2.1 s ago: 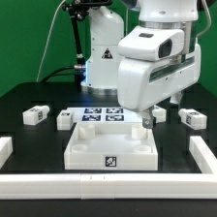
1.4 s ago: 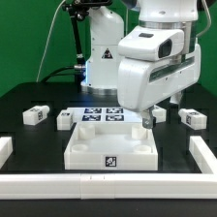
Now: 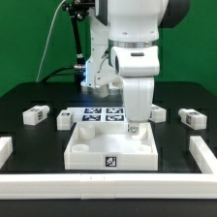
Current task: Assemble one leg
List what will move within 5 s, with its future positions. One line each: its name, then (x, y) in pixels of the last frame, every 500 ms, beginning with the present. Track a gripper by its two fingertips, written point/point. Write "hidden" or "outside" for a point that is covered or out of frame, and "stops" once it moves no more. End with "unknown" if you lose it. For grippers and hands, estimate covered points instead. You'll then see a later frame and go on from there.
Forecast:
white square tabletop: (111, 145) (111, 145) (111, 145) (111, 146) (111, 147) (114, 148) (123, 150) (137, 153) (150, 156) (155, 157) (155, 157)
gripper: (132, 132)/(128, 118) (129, 132)/(126, 118) (126, 130)/(124, 117) (122, 139)/(121, 125) (121, 133)/(121, 131) (121, 133)/(121, 131) (129, 134)/(129, 132) (149, 139)/(148, 138) (157, 142)/(157, 141) (157, 147)/(155, 137) (157, 149)/(154, 135)

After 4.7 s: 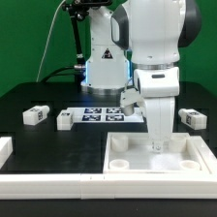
gripper: (158, 149)/(155, 136) (157, 148)/(155, 134) (163, 118)/(165, 108) (162, 116)/(169, 106) (171, 113)/(195, 107) (175, 111)/(203, 107) (185, 113)/(212, 109) (177, 115)/(203, 111) (180, 117)/(205, 115) (179, 120)/(203, 117) (186, 119)/(197, 118)

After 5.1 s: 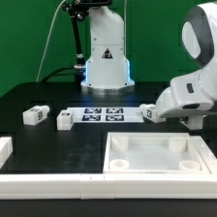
white table leg with tags: (191, 119) (188, 108) (192, 110) (191, 103) (195, 103) (186, 106) (177, 108) (178, 116) (170, 119) (183, 124) (195, 131)
gripper: (185, 119)/(197, 118) (182, 107)/(194, 106) (185, 110)/(198, 109) (183, 102)/(197, 100) (188, 101)/(201, 99) (169, 103)/(183, 101) (167, 106)/(180, 104) (169, 115)/(184, 113) (160, 117)/(175, 116) (173, 124)/(190, 122) (184, 128)/(200, 126)

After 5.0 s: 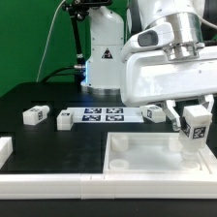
white table leg with tags: (195, 131) (190, 136) (194, 139) (194, 144) stops
gripper: (184, 128)/(200, 126) (179, 133)/(195, 131) (182, 135)/(199, 133) (183, 141)/(199, 139) (175, 143)/(207, 139) (173, 144)/(209, 139) (176, 132)/(213, 128) (183, 133)/outside (183, 129)/outside (176, 128)/(213, 120) (176, 132)/(213, 124)

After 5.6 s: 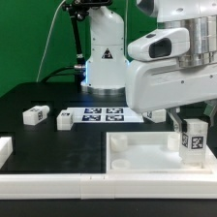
gripper: (185, 131)/(202, 127) (185, 130)/(203, 127) (185, 129)/(205, 130) (189, 128)/(205, 131) (180, 128)/(215, 131) (175, 136)/(215, 133) (177, 138)/(209, 133) (184, 136)/(202, 134) (182, 135)/(201, 137) (184, 134)/(197, 139) (177, 132)/(208, 139)

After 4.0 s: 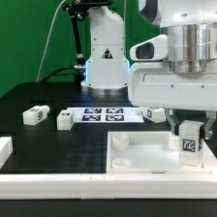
gripper: (182, 135)/(201, 137) (184, 134)/(197, 139) (177, 132)/(208, 139) (177, 135)/outside (176, 136)/(215, 133) (182, 136)/(205, 134) (183, 136)/(202, 135) (185, 135)/(202, 138) (189, 134)/(200, 139) (182, 131)/(211, 141) (174, 137)/(215, 139)

